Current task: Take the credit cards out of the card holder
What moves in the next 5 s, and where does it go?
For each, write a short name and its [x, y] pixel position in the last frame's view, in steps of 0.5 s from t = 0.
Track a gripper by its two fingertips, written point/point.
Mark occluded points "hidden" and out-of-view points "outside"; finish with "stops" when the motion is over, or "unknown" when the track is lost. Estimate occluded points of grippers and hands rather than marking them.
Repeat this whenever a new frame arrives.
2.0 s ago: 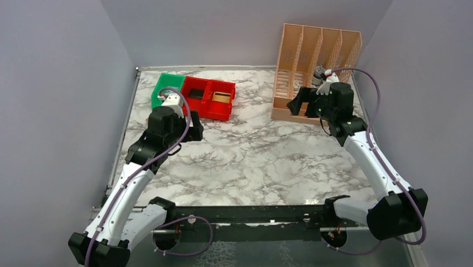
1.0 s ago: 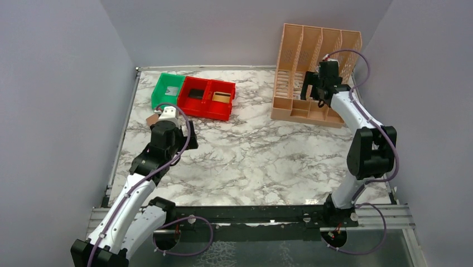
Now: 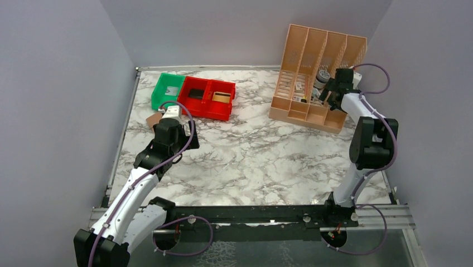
peach slotted desk organizer: [317, 78] [327, 87] stops
robot's left gripper: [174, 138]/[196, 136] [175, 139]/[197, 137] [175, 139]/[197, 137] [175, 138]/[197, 136] [175, 138]/[197, 136] [175, 138]/[197, 136] [175, 139]/[197, 137] [175, 139]/[197, 137] [175, 139]/[197, 137] [183, 133]/[203, 127] [171, 140]/[188, 129]
robot's right gripper: [326, 100]/[345, 110] [333, 107]/[351, 120] [297, 97]/[311, 100] [273, 115]/[286, 112] [270, 118]/[283, 114] [270, 118]/[284, 113] [274, 111]/[291, 108] [277, 103]/[295, 101] [271, 100]/[286, 98] [267, 119]/[279, 119] [269, 125]/[280, 124]

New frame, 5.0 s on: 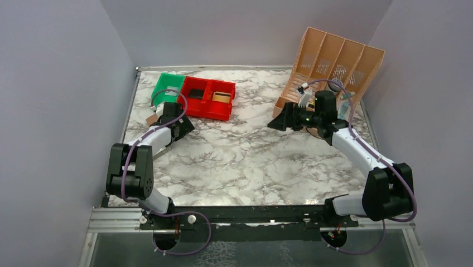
joined green and red bins: [194, 97] [194, 97] [194, 97] [194, 97] [194, 97] [194, 97] [202, 97] [216, 102] [223, 112] [228, 124] [233, 131]
robot's left gripper: [171, 140]/[188, 129] [157, 154]/[171, 139] [153, 152]/[167, 136] [168, 108]/[182, 102] [172, 100]/[184, 98] [176, 98]/[183, 97] [185, 99]/[190, 99] [201, 105]/[205, 106] [207, 117]/[211, 117] [212, 130]/[216, 130] [219, 138]/[224, 137]
robot's right gripper: [269, 125]/[280, 124] [269, 127]/[281, 126] [269, 127]/[281, 127] [269, 128]/[281, 127] [270, 129]/[282, 130] [270, 130]/[283, 130] [271, 131]/[284, 131] [272, 131]/[285, 132] [275, 129]/[290, 130] [278, 124]/[294, 126] [278, 123]/[295, 126]

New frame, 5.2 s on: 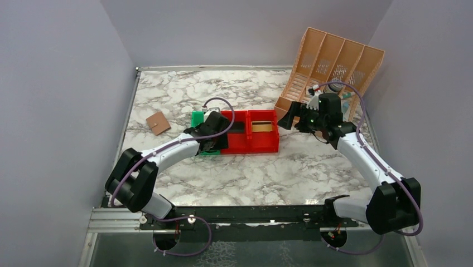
brown leather card holder: [158, 123] [158, 123] [158, 123] [158, 123] [158, 123] [162, 129] [174, 133] [205, 151] [231, 177] [239, 185] [240, 187]
robot's left gripper: [212, 145]/[225, 143] [183, 116]/[203, 111] [152, 118]/[167, 108] [145, 119]/[158, 109] [150, 122]/[159, 115] [153, 127]/[158, 122] [157, 123]/[162, 120] [200, 138]/[205, 137] [235, 173]/[241, 173] [233, 170]/[246, 170] [244, 177]/[247, 177]
robot's right gripper: [278, 123]/[295, 126] [280, 122]/[298, 124] [281, 122]/[299, 123] [281, 124]/[298, 125] [280, 125]/[297, 126] [280, 125]/[297, 126] [278, 126]/[294, 127] [275, 138]/[289, 140] [274, 154]/[285, 156] [273, 165]/[282, 168] [272, 171]/[279, 173]

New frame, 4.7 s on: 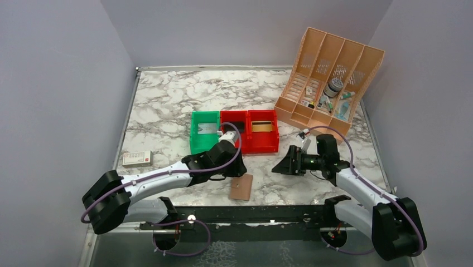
brown leather card holder: [241, 187] [240, 187] [240, 187] [240, 187] [240, 187] [240, 185] [240, 184] [243, 181] [246, 178] stops
robot's left gripper: [240, 170]/[246, 170] [243, 177]/[247, 177] [230, 166]/[247, 167] [214, 168]/[233, 165] [215, 174]/[233, 174] [227, 182]/[236, 183] [230, 184]/[239, 186] [237, 181]/[242, 183] [229, 177]/[232, 178] [228, 175]/[239, 177] [235, 179]/[237, 180]
robot's right gripper: [273, 169]/[281, 172] [271, 171]/[279, 173] [272, 166]/[276, 175] [262, 175]/[267, 179] [249, 184]/[258, 186] [245, 182]/[251, 184] [247, 181]/[248, 182] [250, 179]/[251, 179] [254, 174]/[255, 175] [254, 175]/[256, 175] [256, 177]/[258, 178]

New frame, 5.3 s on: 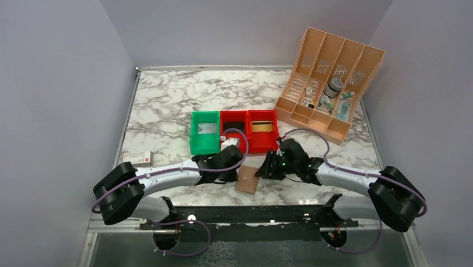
robot's left gripper: [236, 176]/[236, 176] [241, 173]/[241, 173] [246, 169]/[246, 169] [243, 172]/[243, 172] [230, 178]/[231, 178] [225, 181]/[225, 181] [223, 182]/[224, 182] [224, 182]/[224, 182] [225, 181]/[225, 181] [226, 179]/[227, 180] [223, 178]/[231, 178]
robot's right gripper: [256, 174]/[262, 176] [254, 172]/[260, 174] [256, 169]/[262, 171] [258, 167]/[265, 169] [256, 169]/[262, 170] [254, 174]/[258, 175] [251, 174]/[255, 175] [240, 175]/[245, 175] [237, 177]/[243, 178] stops

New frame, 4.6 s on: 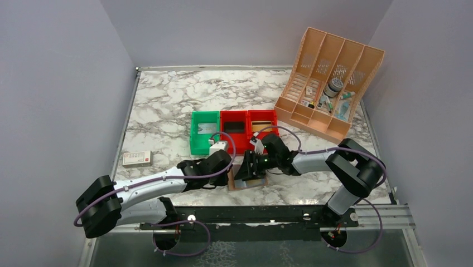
robot's left gripper: [226, 179]/[228, 179] [224, 177]/[233, 177] [224, 178]/[232, 178] [227, 177]/[230, 177] [228, 177]/[230, 177] [225, 173]/[235, 174] stops
robot's right gripper: [235, 177]/[243, 179] [238, 178]/[243, 179] [243, 173]/[246, 174] [255, 167]/[263, 167] [253, 170]/[258, 170] [244, 175]/[248, 175] [244, 175]/[248, 175] [249, 170]/[254, 170] [259, 165]/[265, 165] [257, 168]/[263, 169] [253, 170]/[259, 171]

